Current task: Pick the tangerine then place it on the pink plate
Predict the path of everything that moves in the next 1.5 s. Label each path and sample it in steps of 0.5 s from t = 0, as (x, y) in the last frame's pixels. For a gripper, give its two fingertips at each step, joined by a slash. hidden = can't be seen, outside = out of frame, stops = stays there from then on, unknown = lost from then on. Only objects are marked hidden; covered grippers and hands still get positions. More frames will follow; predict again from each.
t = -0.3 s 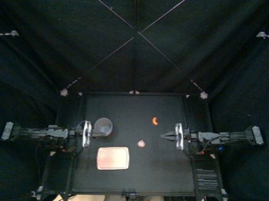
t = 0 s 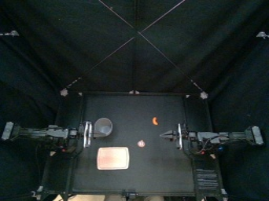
right gripper: (160, 136)/(160, 135) (156, 128)/(158, 122) (155, 125)/(153, 119) (156, 124)/(153, 119)

